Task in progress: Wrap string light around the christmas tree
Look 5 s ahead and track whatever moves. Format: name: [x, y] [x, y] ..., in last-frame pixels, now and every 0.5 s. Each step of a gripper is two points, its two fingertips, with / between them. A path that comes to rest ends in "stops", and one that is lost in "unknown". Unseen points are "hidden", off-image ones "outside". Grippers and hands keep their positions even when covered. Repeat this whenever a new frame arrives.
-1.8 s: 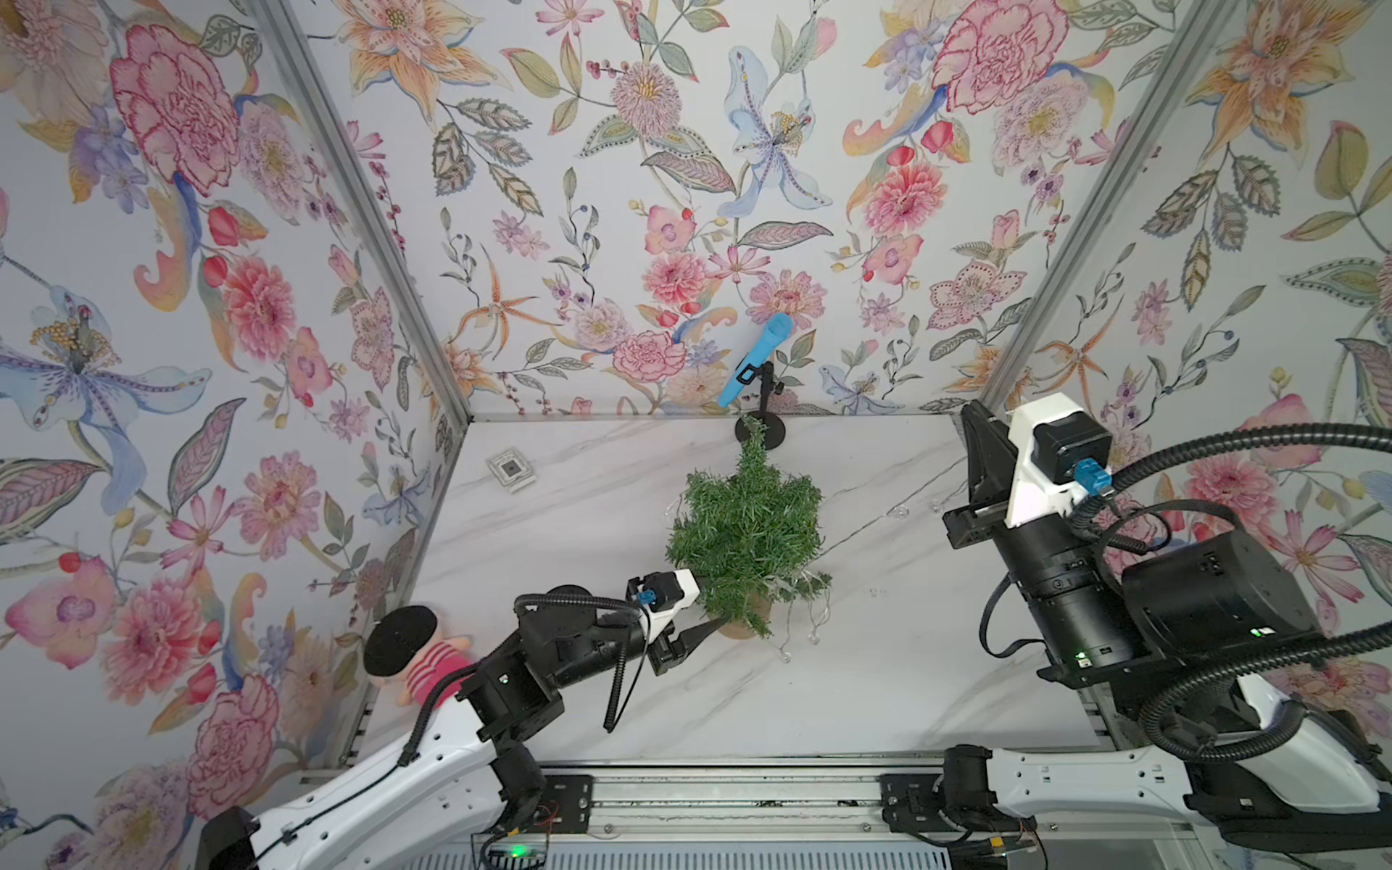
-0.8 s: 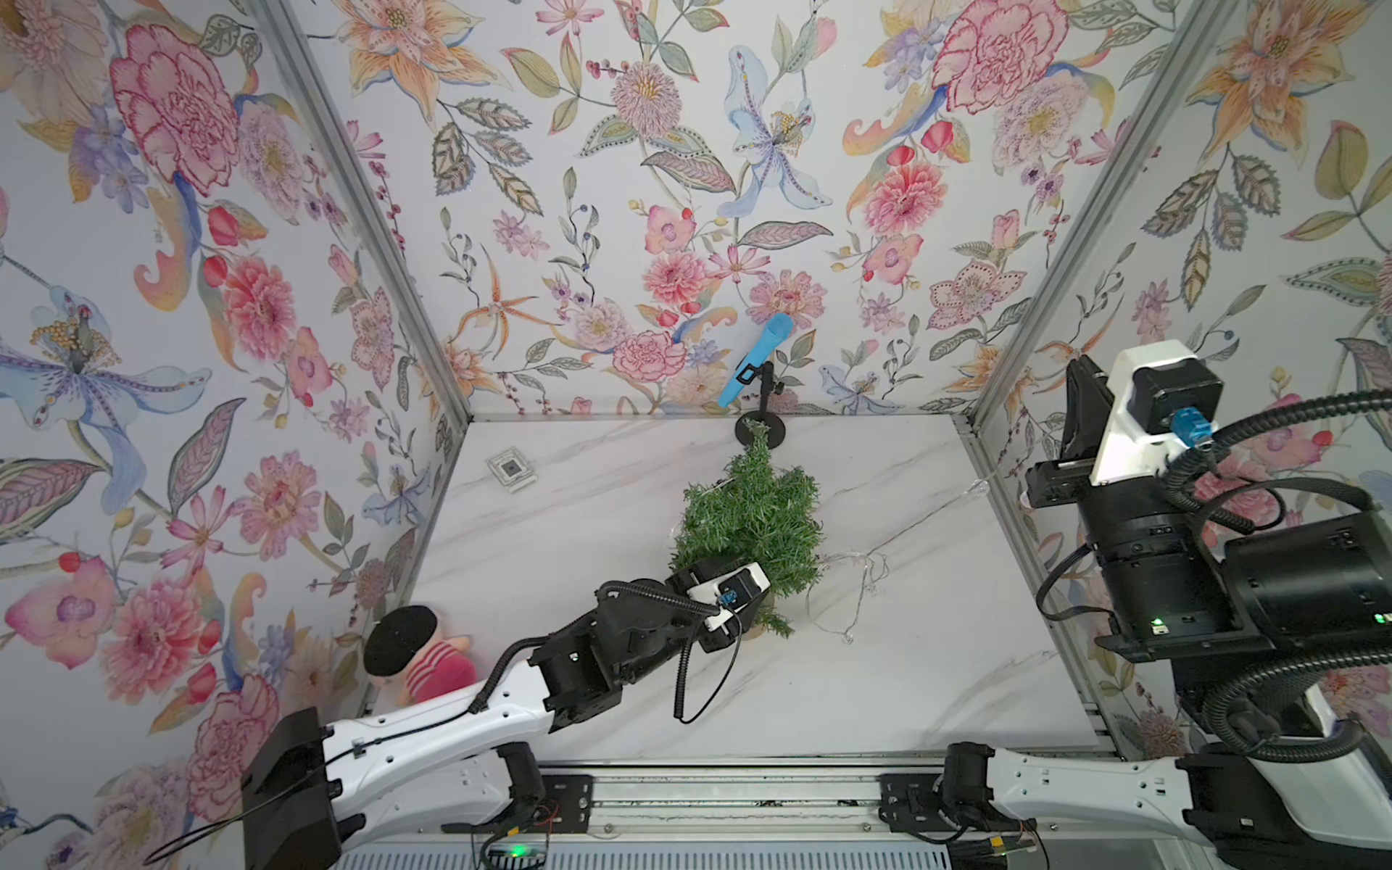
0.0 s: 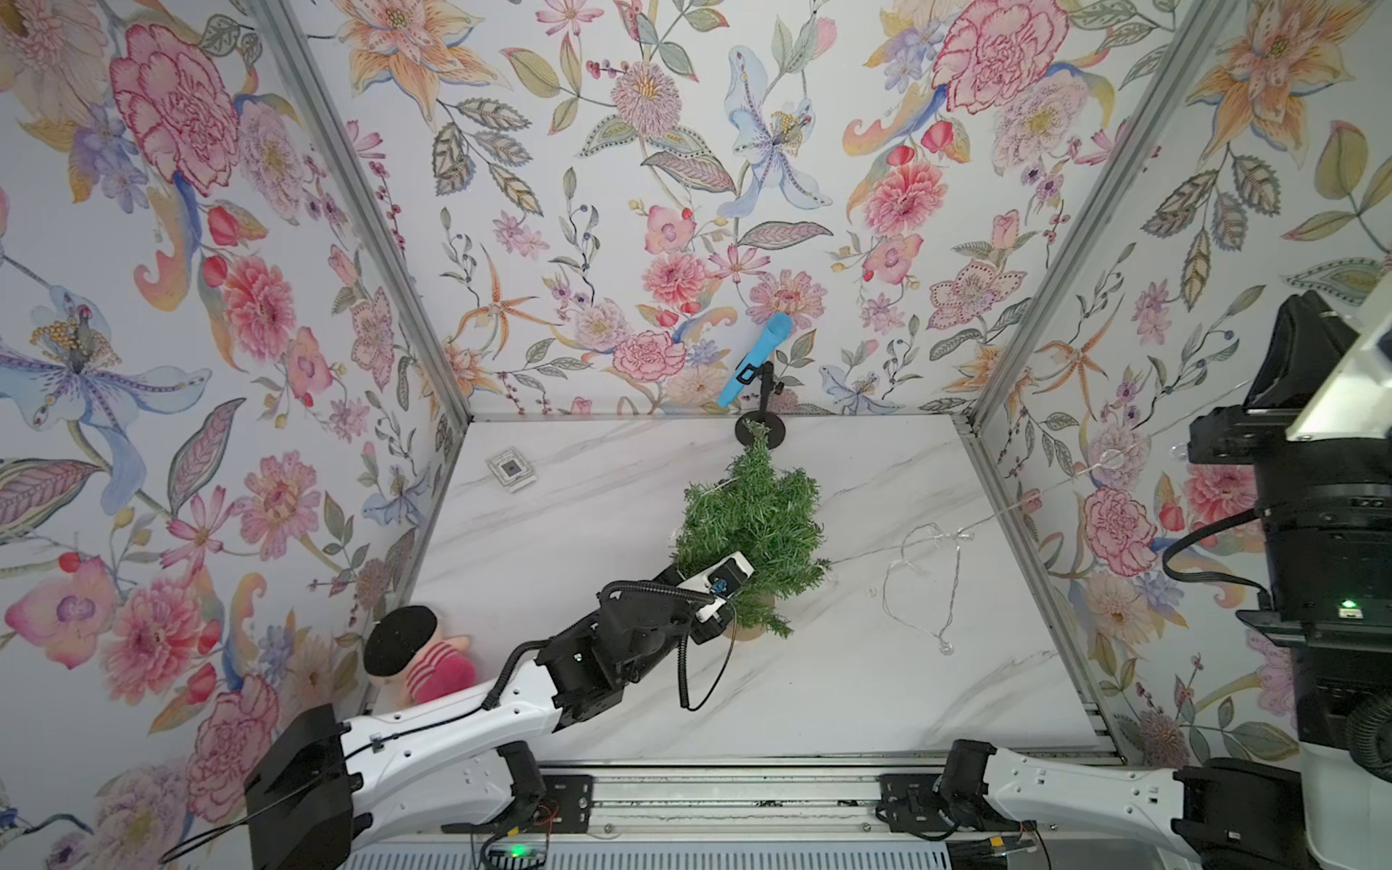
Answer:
clear string light: [924, 548] [910, 566] [887, 563] [859, 529] [892, 552] [917, 550] [925, 544] [898, 560] [892, 566] [892, 582] [893, 587]
robot's left gripper: [732, 563]/[732, 564] [723, 563]/[724, 564] [729, 517]/[757, 556] [819, 525]/[839, 572] [875, 533]/[893, 579] [867, 528]/[885, 567] [880, 539]/[880, 540] [873, 525]/[874, 526] [870, 517]/[870, 518] [880, 535]/[880, 535] [853, 517]/[864, 530]
robot's right gripper: [1273, 298]/[1278, 298] [1264, 284]/[1268, 284] [985, 319]/[988, 319] [1063, 279]/[1066, 279] [1079, 286]/[1082, 286] [1099, 294]/[1101, 293] [1097, 300]/[1100, 300] [1050, 425]/[1052, 425] [981, 503]/[983, 503] [948, 486]/[949, 486] [1021, 420]/[1023, 420]

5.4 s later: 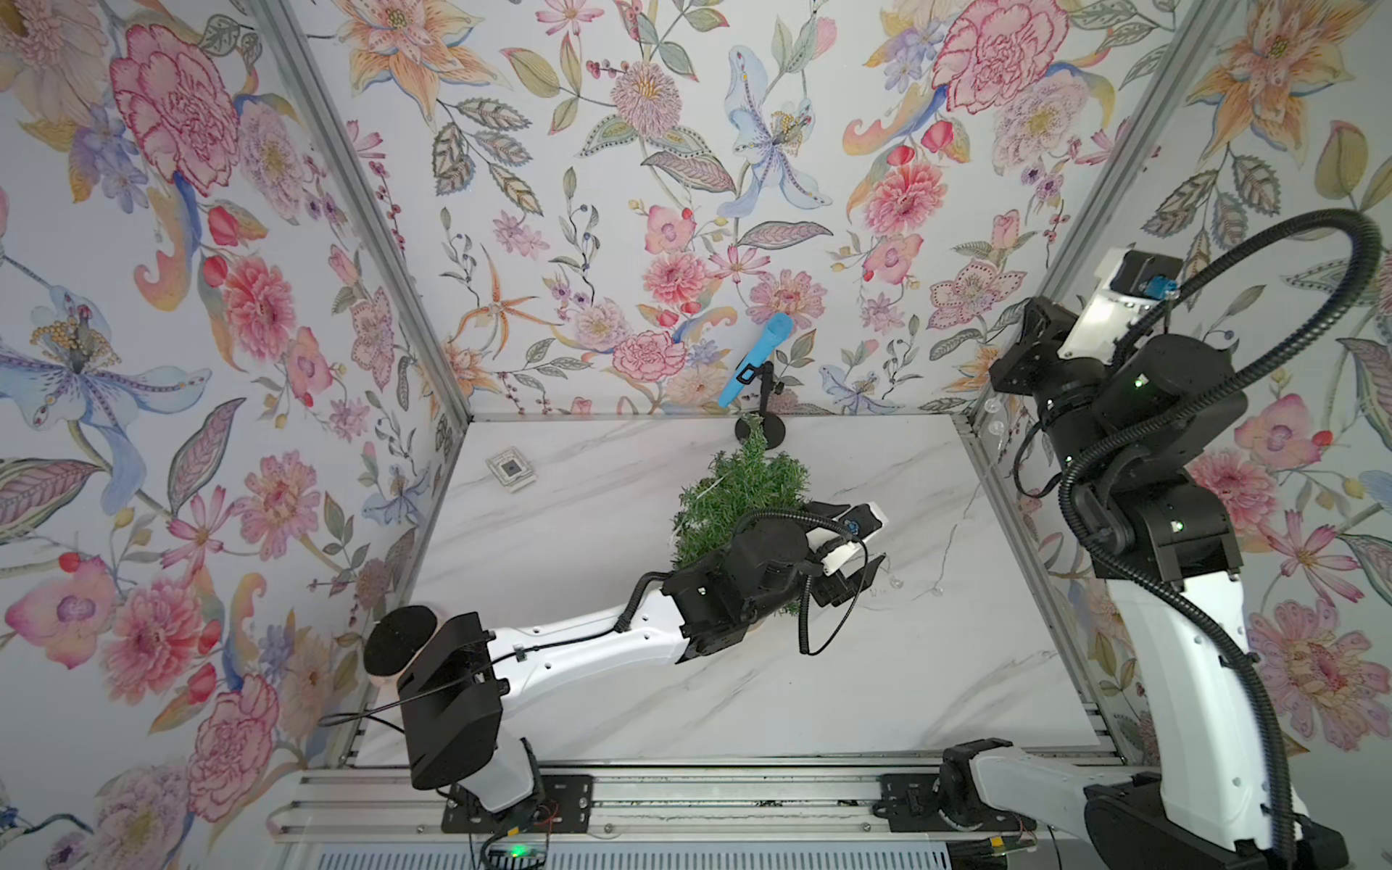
clear string light: [896, 552] [890, 532] [861, 529] [836, 527] [818, 527] [807, 518] [811, 509] [822, 509] stops
robot's left gripper: [850, 510]/[883, 556] [856, 473]/[899, 542] [852, 508]/[878, 573] [856, 355]/[915, 428] [892, 350]/[942, 412] [913, 369]/[924, 382] [910, 366]/[911, 367] [917, 336]/[918, 337] [910, 299]/[911, 300] [924, 282]/[925, 283] [928, 280]/[929, 281]
robot's right gripper: [1029, 302]/[1031, 302] [1020, 224]/[1021, 224] [1019, 224]/[1021, 224] [998, 232]/[1000, 232] [902, 265]/[903, 264] [895, 286]/[896, 286] [937, 331]/[957, 326] [961, 435]/[1014, 418] [866, 538]/[917, 534] [854, 569]/[897, 576] [826, 575]/[864, 582]

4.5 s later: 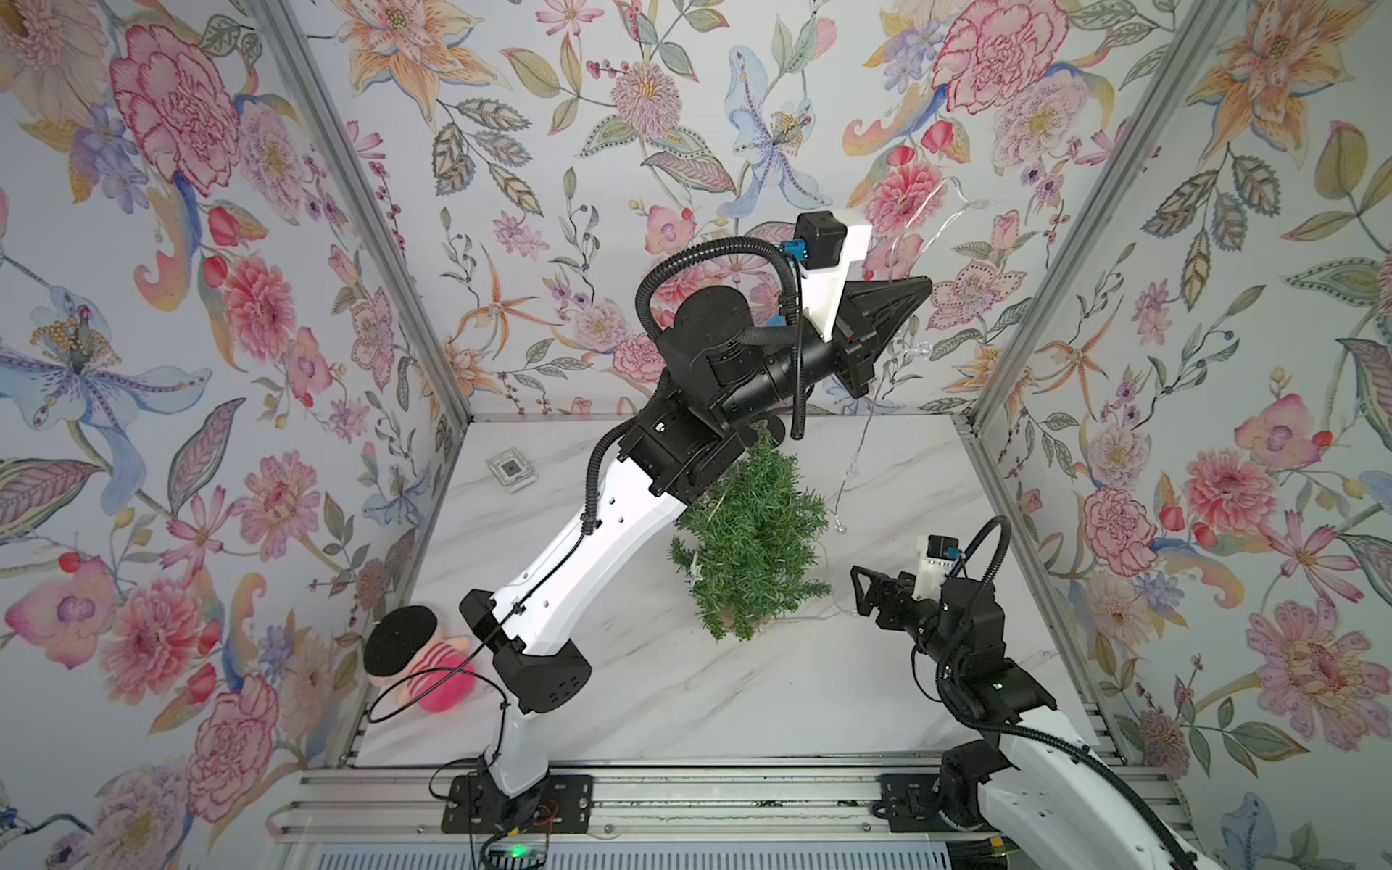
clear string light: [824, 498] [824, 498] [824, 498] [822, 498] [820, 497] [814, 493] [807, 493] [804, 496] [800, 500] [795, 505] [790, 495]
robot's left gripper: [924, 282]/[925, 283] [928, 280]/[929, 281] [927, 281]/[929, 282] [926, 285]/[927, 286] [925, 284]/[926, 285] [909, 275]/[910, 276] [857, 263]/[859, 264] [841, 242]/[843, 244] [844, 250]/[846, 251] [855, 237]/[857, 239] [765, 177]/[767, 178]
robot's right gripper: [854, 569]/[897, 576] [826, 575]/[864, 582] [807, 557]/[842, 566] [826, 568]/[864, 572] [809, 577]/[850, 577] [864, 544]/[866, 544] [946, 510]/[947, 511] [971, 515]/[972, 515] [927, 562]/[928, 562] [905, 601]/[906, 600] [936, 515]/[938, 514]

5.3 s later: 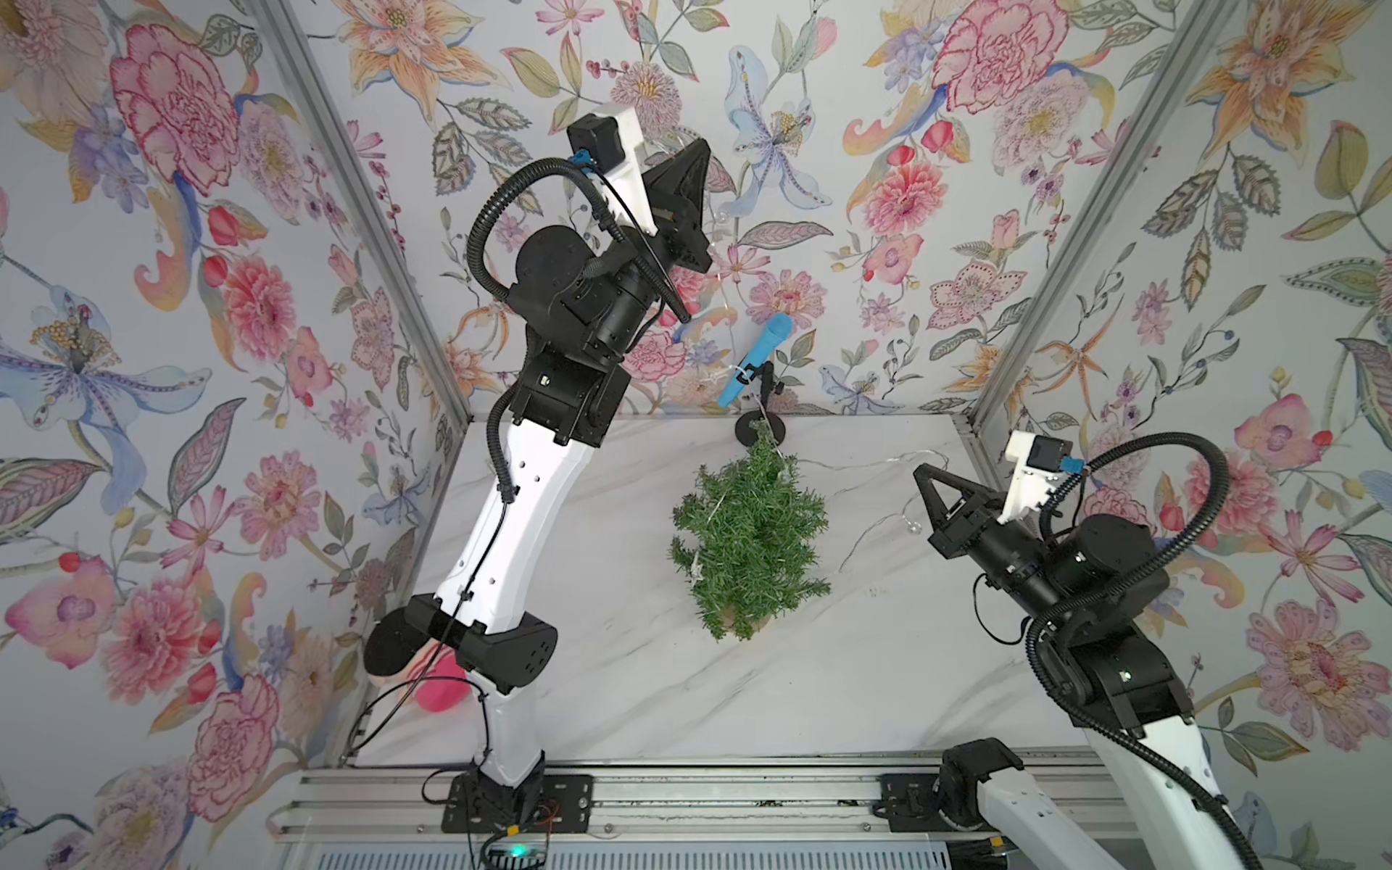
clear string light: [785, 485] [757, 476] [720, 485] [712, 502] [719, 517] [733, 529] [753, 530] [763, 535] [768, 541] stops
robot's left gripper: [702, 145]/[704, 145] [619, 147]/[620, 147] [541, 228]/[543, 228] [516, 321]/[518, 321] [633, 429]/[634, 429] [745, 523]/[745, 525] [805, 549]/[805, 551] [878, 551]/[879, 553] [879, 560]/[879, 562] [873, 575]/[873, 577] [871, 579]/[871, 581]
robot's right gripper: [918, 469]/[919, 469] [876, 442]/[877, 442] [810, 456]/[811, 456] [799, 443]/[824, 444] [807, 466]/[835, 459] [740, 570]/[764, 530] [756, 579]/[780, 539] [892, 566]/[933, 538] [938, 556]/[1001, 520] [902, 556]/[959, 510] [884, 555]/[926, 514]

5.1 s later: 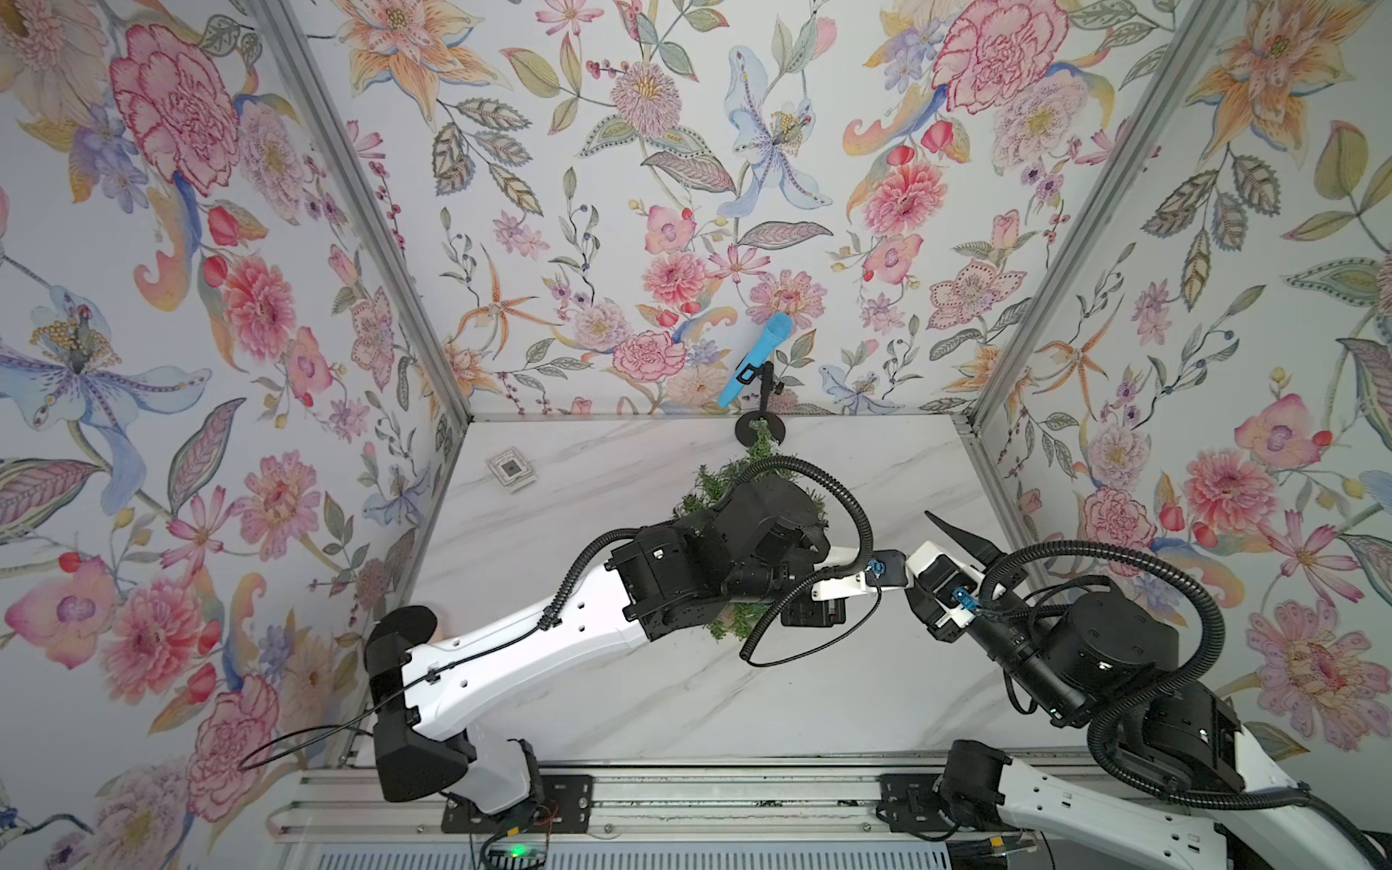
clear string light: [770, 546] [772, 550] [773, 542] [761, 537] [752, 533] [745, 532] [739, 532] [731, 539] stops
robot's left gripper: [870, 580]/[870, 582] [857, 530]/[865, 619] [758, 401]/[804, 482] [672, 331]/[718, 365] [724, 358]/[755, 398] [741, 378]/[756, 404] [727, 402]/[727, 402] [677, 431]/[678, 432] [690, 515]/[696, 522] [644, 480]/[693, 526] [565, 464]/[636, 490]
robot's right gripper: [885, 552]/[920, 518] [896, 532]/[897, 531] [916, 466]/[917, 465] [859, 411]/[860, 410] [792, 399]/[793, 399] [761, 398]/[762, 398] [756, 400]/[765, 396] [798, 409]/[838, 397] [859, 450]/[906, 441] [878, 480]/[939, 469] [927, 501]/[1003, 503]

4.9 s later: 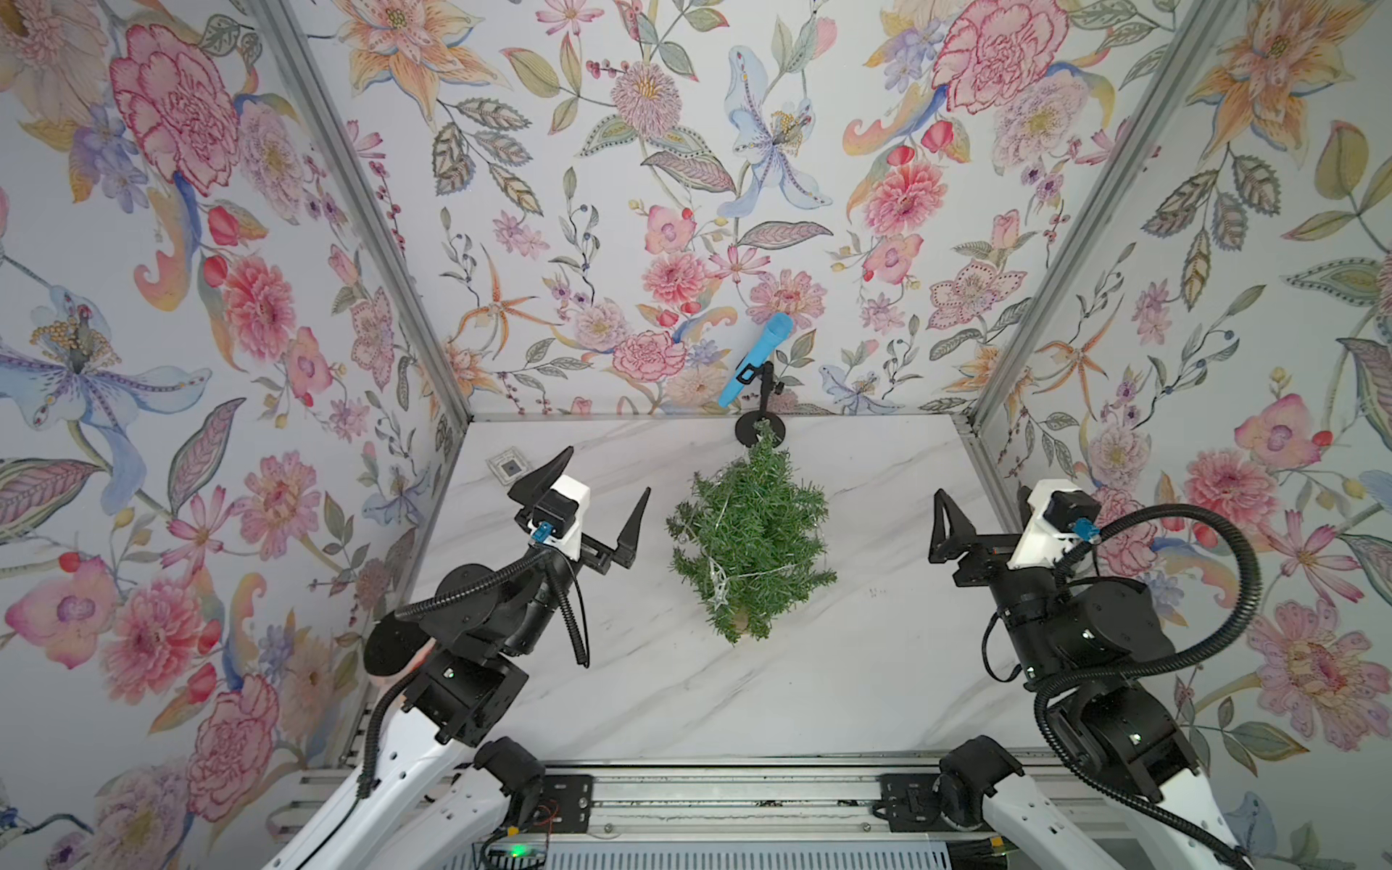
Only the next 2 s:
robot's left gripper: [578, 451]/[649, 490] [473, 533]/[535, 514] [453, 586]/[512, 563] [476, 553]/[534, 542] [480, 541]/[538, 532]
robot's right gripper: [937, 491]/[1013, 490] [926, 543]/[989, 556] [920, 559]/[979, 575] [895, 538]/[952, 544] [889, 535]/[944, 538]

